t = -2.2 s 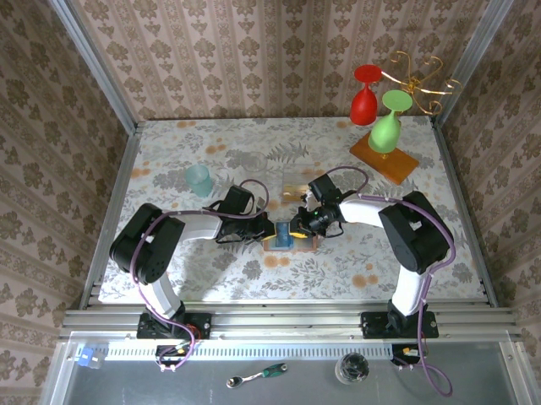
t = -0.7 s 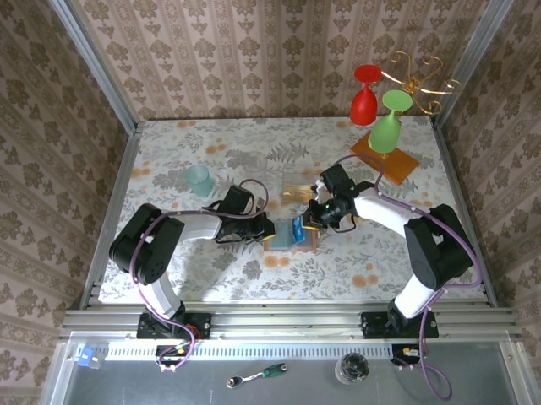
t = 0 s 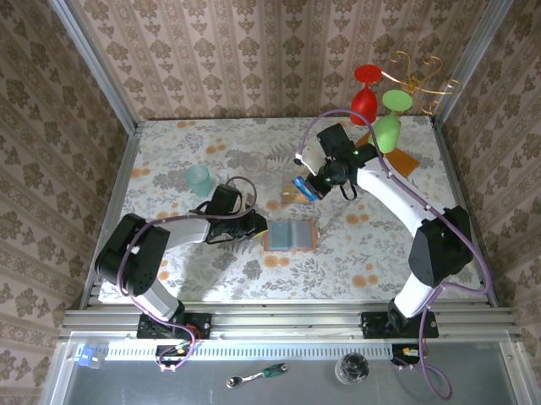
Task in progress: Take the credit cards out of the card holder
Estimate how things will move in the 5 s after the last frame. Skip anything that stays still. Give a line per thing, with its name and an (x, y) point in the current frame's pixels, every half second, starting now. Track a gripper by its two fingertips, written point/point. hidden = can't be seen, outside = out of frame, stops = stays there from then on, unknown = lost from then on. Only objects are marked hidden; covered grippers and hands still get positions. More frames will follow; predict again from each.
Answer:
blue credit card: (304, 189) (300, 174) (301, 171) (302, 178) (302, 182) stops
robot's left gripper: (266, 229)/(268, 228) (258, 225)/(261, 224) (252, 224)/(254, 222) (249, 223)/(251, 221) (248, 224)/(251, 222) (248, 224)/(251, 222) (248, 224)/(251, 222) (248, 224)/(250, 222) (248, 224)/(250, 222) (251, 223)/(253, 222) (260, 227)/(263, 225)
robot's right gripper: (309, 186)/(309, 185) (304, 170)/(304, 170) (303, 167)/(303, 167) (303, 176)/(303, 175) (301, 182)/(301, 182) (299, 184)/(300, 180) (300, 172)/(301, 168) (303, 173)/(303, 172) (302, 175)/(304, 171) (304, 170)/(306, 167) (305, 202)/(308, 200)

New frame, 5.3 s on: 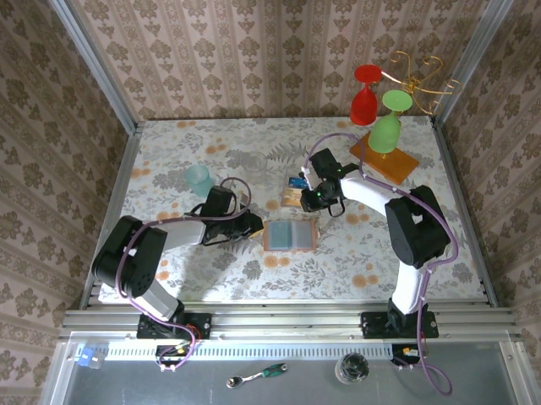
robot's right gripper: (305, 206)/(308, 206) (305, 199)/(308, 199) (302, 203)/(306, 202) (277, 220)/(281, 220) (275, 230)/(282, 231) (276, 234)/(286, 235) (281, 232)/(291, 233) (287, 233)/(296, 234) (288, 232)/(296, 234) (288, 231)/(294, 232) (282, 231)/(286, 232)

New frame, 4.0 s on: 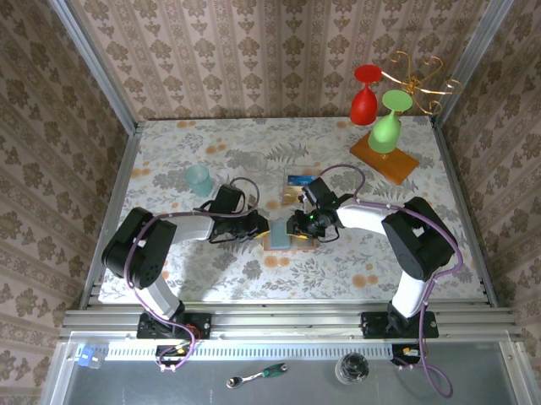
robot's left gripper: (268, 231)/(270, 229) (269, 230)/(270, 229) (269, 233)/(269, 232) (267, 232)/(267, 232) (265, 228)/(268, 226) (273, 228)/(277, 225) (276, 228)/(281, 225) (286, 226)/(292, 223) (294, 226)/(300, 222) (297, 224)/(305, 220) (284, 225)/(290, 221)
robot's right gripper: (288, 232)/(296, 234) (288, 231)/(294, 232) (282, 231)/(286, 233) (286, 232)/(290, 233) (287, 233)/(291, 234) (287, 233)/(291, 234) (287, 231)/(292, 233) (298, 220)/(304, 222) (304, 217)/(311, 219) (306, 215)/(315, 218) (302, 220)/(309, 222)

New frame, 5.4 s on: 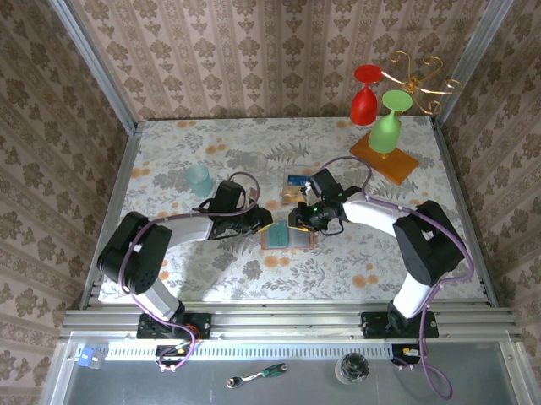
robot's left gripper: (270, 223)/(274, 221) (267, 230)/(268, 229) (267, 232)/(268, 231) (268, 232)/(268, 231) (268, 232)/(268, 231) (267, 232)/(268, 232) (270, 230)/(271, 230) stops

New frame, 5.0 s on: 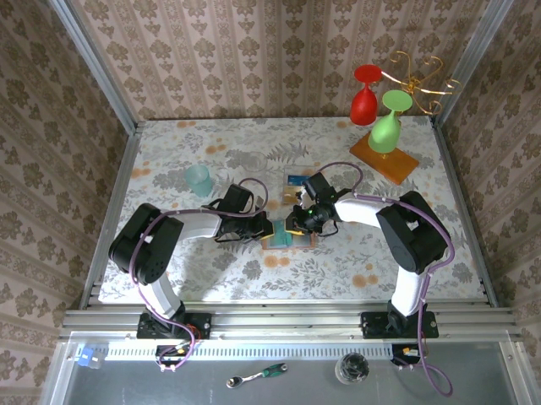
teal credit card: (282, 233) (284, 232) (290, 227) (296, 223) (300, 211) (304, 195) (304, 177) (302, 167) stops
robot's left gripper: (273, 233)/(273, 232) (273, 233)/(273, 232) (273, 232)/(273, 232) (271, 231)/(271, 231) (270, 231)/(271, 231) (270, 228)/(272, 228) (267, 226)/(270, 225) (265, 226)/(267, 225) stops
robot's right gripper: (287, 229)/(290, 230) (290, 228)/(291, 229) (298, 222)/(298, 222) (302, 220)/(302, 220) (302, 205)/(303, 205) (306, 192)/(307, 192) (305, 173)/(305, 173) (301, 162)/(301, 161) stops

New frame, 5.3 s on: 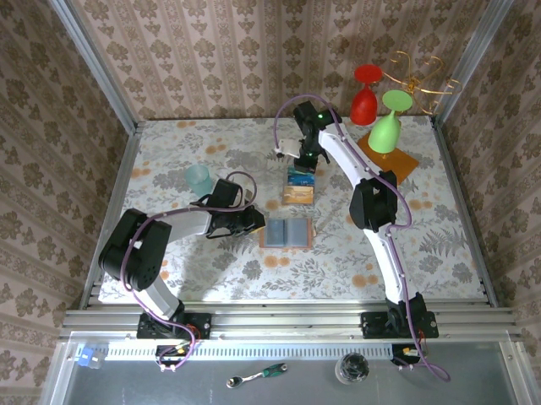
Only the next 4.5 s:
robot's right gripper: (300, 169)/(300, 169) (300, 175)/(300, 175) (300, 176)/(301, 172) (301, 167)/(303, 161) (301, 162)/(302, 157) (301, 168)/(303, 162) (302, 166)/(305, 159) (296, 177)/(301, 173) (290, 196)/(296, 196) (278, 217)/(283, 218)

